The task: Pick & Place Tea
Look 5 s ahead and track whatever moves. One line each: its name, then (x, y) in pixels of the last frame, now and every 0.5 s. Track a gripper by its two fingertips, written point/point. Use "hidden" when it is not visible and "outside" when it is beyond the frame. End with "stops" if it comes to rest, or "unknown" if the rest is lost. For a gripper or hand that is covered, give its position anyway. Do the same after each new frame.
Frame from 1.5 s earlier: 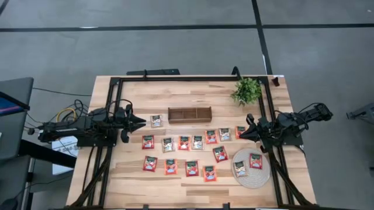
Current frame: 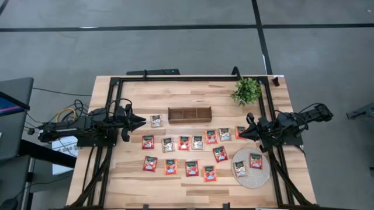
robot's right gripper: (239, 136)/(239, 136) (238, 134)/(238, 134) (239, 129)/(239, 129) (247, 127)/(248, 127) (245, 126)/(245, 125) (245, 128)/(250, 123) (242, 126)/(249, 124) (239, 127)/(246, 125) (238, 128)/(245, 126) (238, 130)/(244, 128) (237, 127)/(243, 125)

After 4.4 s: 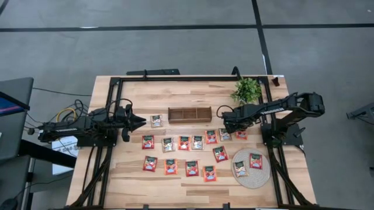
orange tea bag: (241, 132) (240, 133) (237, 132) (235, 131) (235, 131) (234, 130) (232, 130) (232, 128) (230, 126) (228, 123) (226, 120)
robot's right gripper: (238, 129)/(244, 127) (237, 128)/(243, 126) (233, 124)/(239, 122) (237, 125)/(243, 122) (238, 128)/(244, 125) (238, 128)/(243, 126) (235, 127)/(240, 125) (235, 125)/(239, 124) (237, 123)/(239, 122) (238, 119)/(238, 119) (234, 116)/(234, 116)

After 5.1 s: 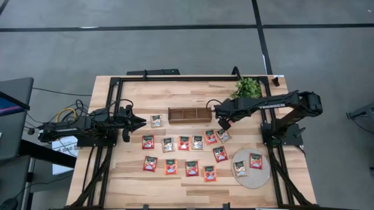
orange tea bag: (226, 119) hidden hidden hidden hidden hidden hidden hidden hidden hidden (203, 110)
robot's right gripper: (232, 115)/(232, 115) (221, 108)/(221, 108) (210, 104)/(210, 104) (207, 107)/(207, 107) (205, 106)/(205, 106) (205, 104)/(205, 104) (204, 107)/(204, 107) (205, 107)/(205, 107) (206, 106)/(206, 102) (219, 129)/(218, 124) (218, 134)/(218, 130)

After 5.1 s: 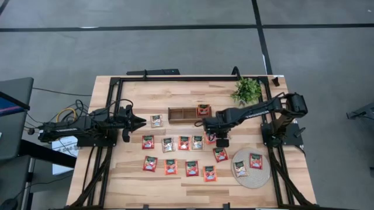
orange tea bag: (210, 137) (210, 137) (210, 137) (210, 137) (210, 137) (211, 136) (209, 128) (203, 115) (203, 111) stops
robot's right gripper: (218, 134)/(218, 131) (214, 132)/(214, 129) (214, 131)/(214, 127) (214, 131)/(214, 128) (213, 132)/(213, 129) (213, 130)/(213, 130) (212, 125)/(212, 125) (209, 112)/(209, 112) (210, 107)/(210, 107) stops

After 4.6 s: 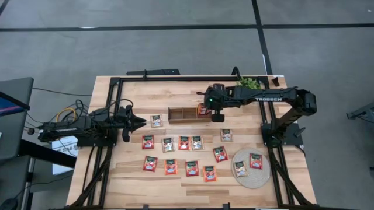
robot's right gripper: (211, 104)/(211, 104) (209, 108)/(209, 108) (209, 109)/(209, 109) (209, 109)/(209, 108) (211, 109)/(211, 105) (216, 139)/(215, 135) (212, 162)/(210, 157) (211, 169)/(209, 165) stops

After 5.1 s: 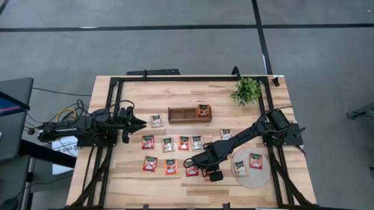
orange tea bag: (210, 173) (210, 173) (210, 173) (209, 172) (209, 170) hidden hidden hidden (202, 111) stops
robot's right gripper: (210, 167)/(210, 165) (210, 167)/(210, 165) (211, 168)/(211, 166) (212, 167)/(212, 167) (211, 162)/(211, 162) (211, 143)/(211, 143) (208, 109)/(208, 109) (206, 106)/(206, 106) (204, 108)/(204, 108) stops

